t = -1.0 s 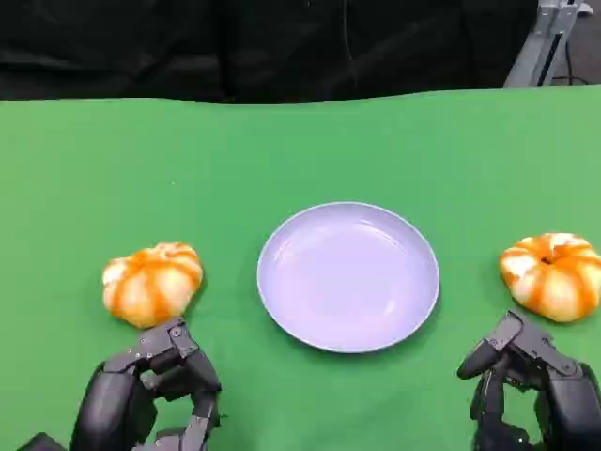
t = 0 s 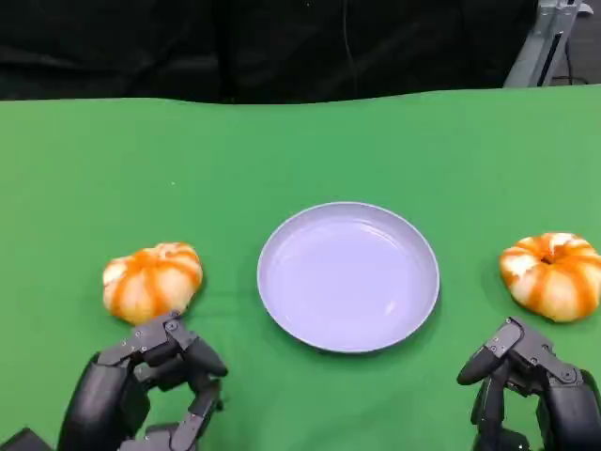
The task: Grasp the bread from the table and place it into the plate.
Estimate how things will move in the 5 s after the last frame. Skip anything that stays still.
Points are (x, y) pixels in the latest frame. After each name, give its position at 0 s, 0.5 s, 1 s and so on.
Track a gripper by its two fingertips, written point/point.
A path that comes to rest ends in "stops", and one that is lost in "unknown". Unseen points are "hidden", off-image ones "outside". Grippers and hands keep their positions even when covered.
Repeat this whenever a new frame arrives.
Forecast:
orange-striped bread roll: (153, 284) (153, 284) (153, 284) (153, 284) (153, 284) (155, 282) (159, 273) (176, 251) (228, 241) (283, 242) (320, 249)
left gripper: (215, 382)/(226, 373) (240, 387)/(254, 321) (202, 357)/(220, 232) (195, 320)/(210, 207) (177, 311)/(199, 237) (176, 308)/(198, 255) (192, 305)/(208, 259) (205, 276)/(226, 236) (255, 263)/(279, 228) (311, 265)/(333, 235) (342, 274)/(365, 233)
right gripper: (495, 376)/(458, 381) (489, 378)/(454, 382) (490, 377)/(454, 381) (491, 381)/(455, 384) (491, 385)/(456, 387) (492, 384)/(456, 387) (492, 382)/(455, 384) (490, 382)/(455, 384) (489, 383)/(456, 385) (488, 393)/(456, 394) (488, 399)/(457, 399)

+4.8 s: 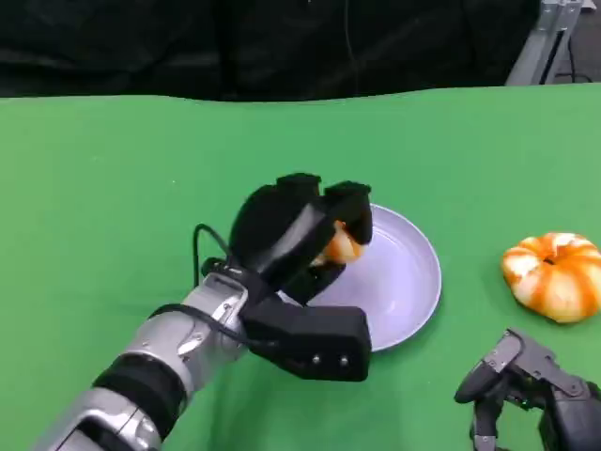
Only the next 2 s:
orange-striped bread roll: (316, 242) (325, 258) (333, 274) (338, 284) (338, 284)
left gripper: (344, 266)/(366, 240) (339, 285)/(363, 223) (334, 305)/(360, 207) (308, 328)/(333, 232) (248, 355)/(270, 320)

